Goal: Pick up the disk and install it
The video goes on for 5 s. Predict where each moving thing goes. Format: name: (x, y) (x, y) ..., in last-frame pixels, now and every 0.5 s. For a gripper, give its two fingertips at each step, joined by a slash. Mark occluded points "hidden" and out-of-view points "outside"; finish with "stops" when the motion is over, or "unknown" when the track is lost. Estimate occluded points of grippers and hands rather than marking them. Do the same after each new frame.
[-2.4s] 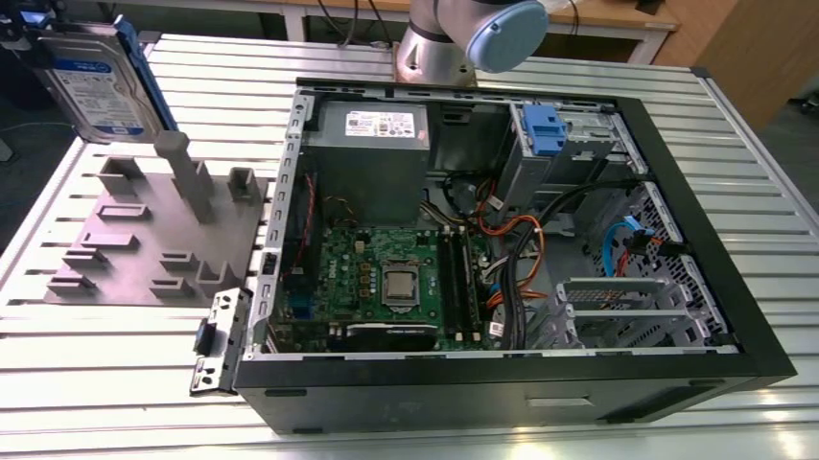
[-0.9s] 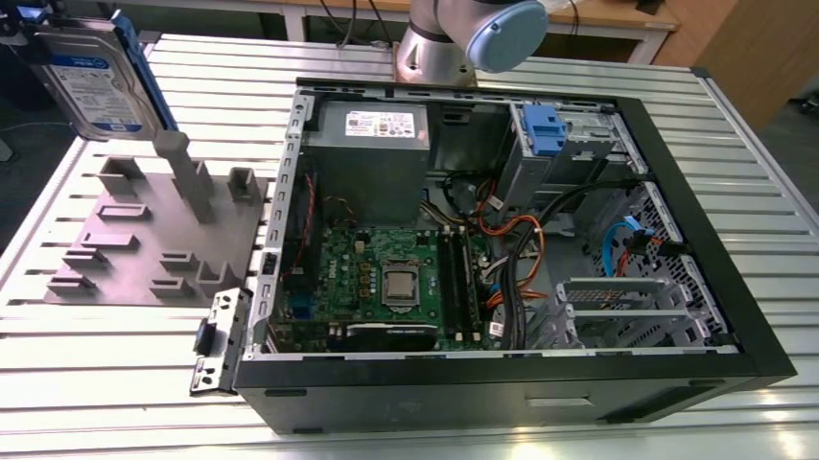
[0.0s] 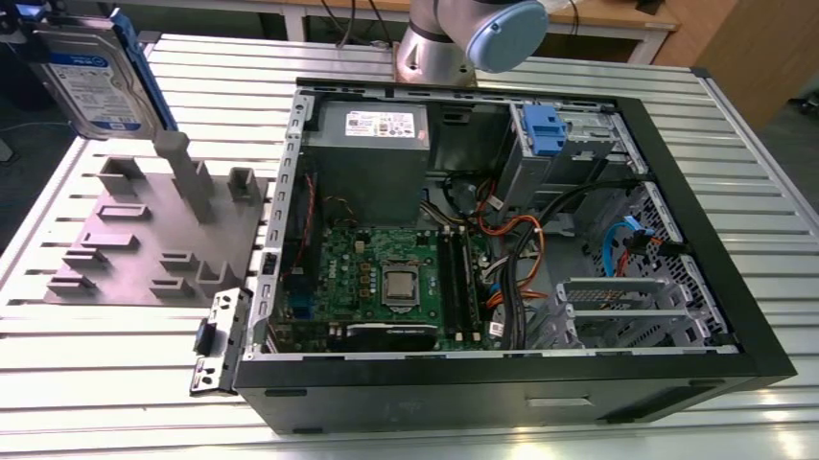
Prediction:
hard disk in blue caddy: (102, 75) (101, 74) (99, 71) (99, 69) (97, 67) (96, 64) (95, 62) stops
gripper: (59, 51)/(47, 67) (58, 49)/(45, 64) (56, 46)/(43, 62) (54, 43)/(41, 58) (52, 40)/(39, 55) (50, 37)/(37, 52) (49, 35)/(36, 51) (49, 34)/(35, 50) stops

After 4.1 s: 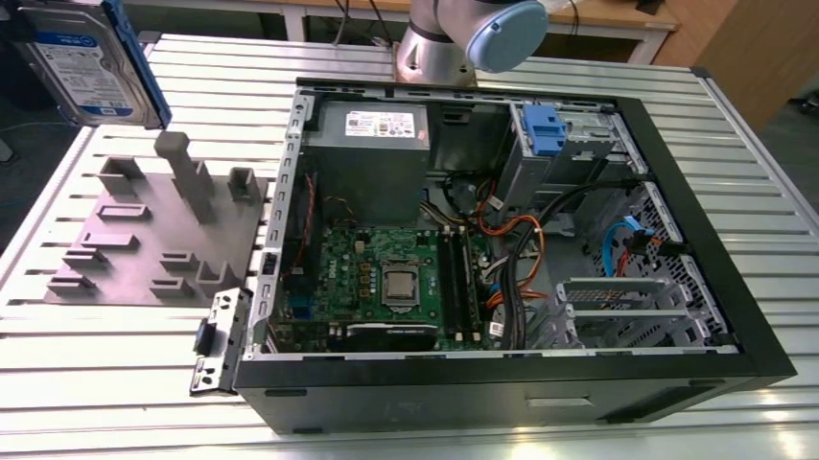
gripper: (47, 32)/(34, 47) (47, 31)/(33, 46) (46, 29)/(32, 45) (45, 28)/(31, 43) (44, 26)/(30, 42) (43, 25)/(29, 40) (42, 24)/(28, 39) (42, 23)/(27, 38) (41, 22)/(27, 37) stops

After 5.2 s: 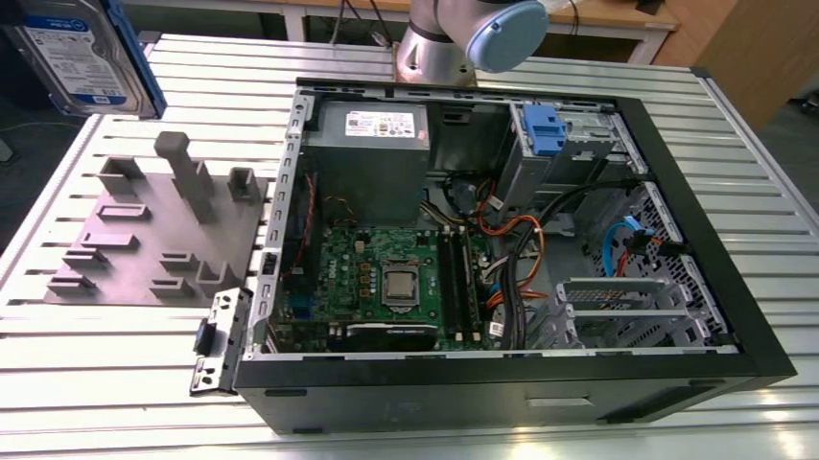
hard disk in blue caddy: (84, 45) (84, 42) (82, 39) (81, 37) (80, 35) (79, 33) (78, 30) (77, 28) (76, 26) stops
gripper: (37, 16)/(23, 31) (35, 13)/(21, 28) (33, 10)/(19, 25) (32, 7)/(17, 22) (30, 4)/(15, 19) (29, 2)/(14, 17) outside/(12, 15) outside/(10, 12) outside/(8, 10) outside/(7, 7) outside/(5, 4)

